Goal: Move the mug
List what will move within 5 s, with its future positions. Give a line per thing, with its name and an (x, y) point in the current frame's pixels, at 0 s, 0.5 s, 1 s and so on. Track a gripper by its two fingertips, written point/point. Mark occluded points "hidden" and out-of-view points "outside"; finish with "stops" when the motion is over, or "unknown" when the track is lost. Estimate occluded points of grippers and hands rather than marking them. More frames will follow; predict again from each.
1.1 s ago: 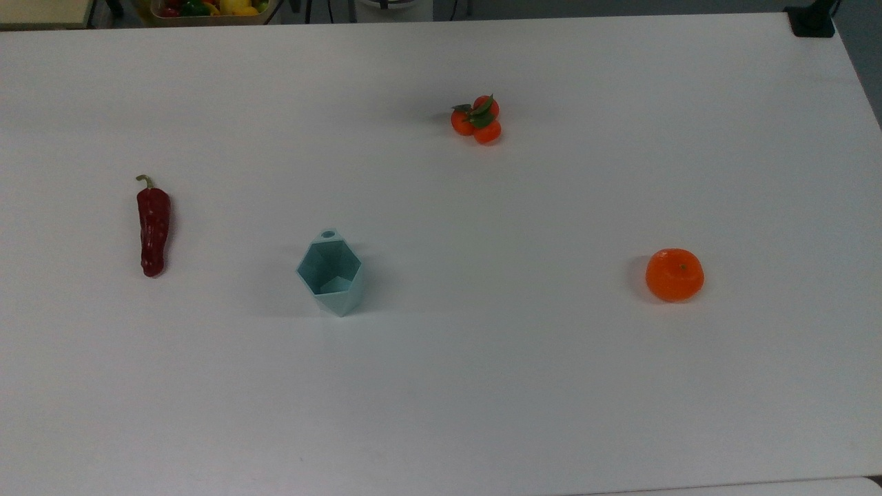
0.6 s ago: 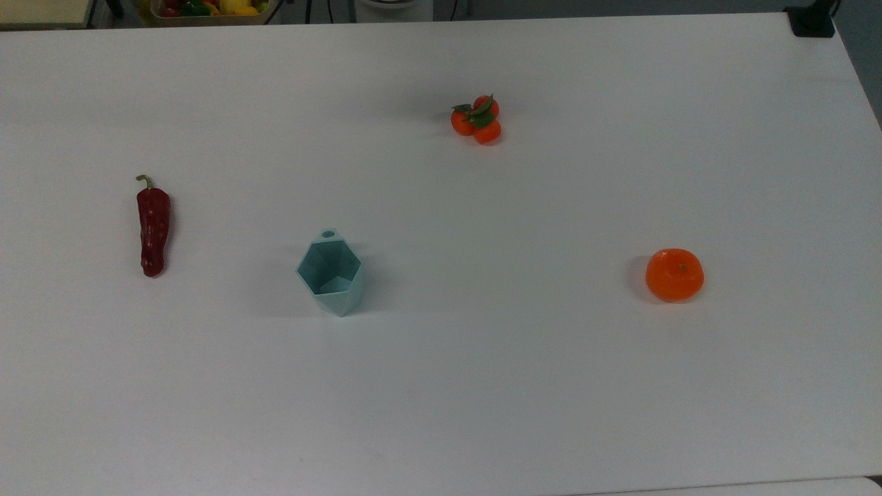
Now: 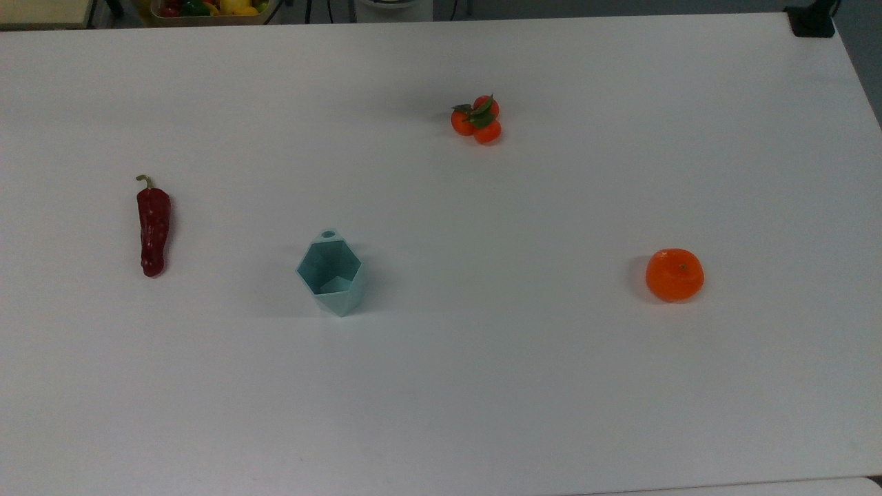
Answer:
teal hexagonal mug: (332, 274) (332, 274) (332, 274) (332, 274) (332, 274) (332, 274) (332, 274) (335, 279) (326, 264) (310, 229) (292, 126)
gripper: (294, 2)/outside (282, 18)/(363, 13) (256, 98)/(333, 93) (263, 154)/(333, 151) (275, 211)/(336, 208) (296, 236)/(353, 232) (314, 252)/(363, 247) (330, 254)/(350, 252) (330, 255)/(345, 254) (307, 203)/(324, 202) (289, 90)/(306, 89)

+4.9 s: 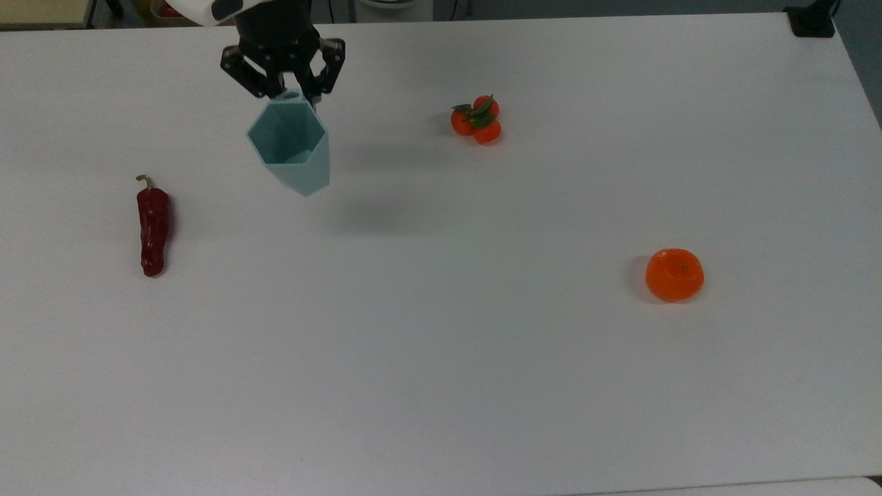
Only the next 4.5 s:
teal hexagonal mug: (292, 143) (293, 71) (310, 81) (320, 110) (322, 134) stops
gripper: (292, 116)/(310, 114) (288, 45)/(305, 43) (306, 54)/(321, 52) (314, 87)/(328, 84) (314, 114)/(328, 112) (314, 115)/(328, 112) (299, 116)/(345, 108) (287, 76)/(346, 63) outside (316, 2)/(390, 5)

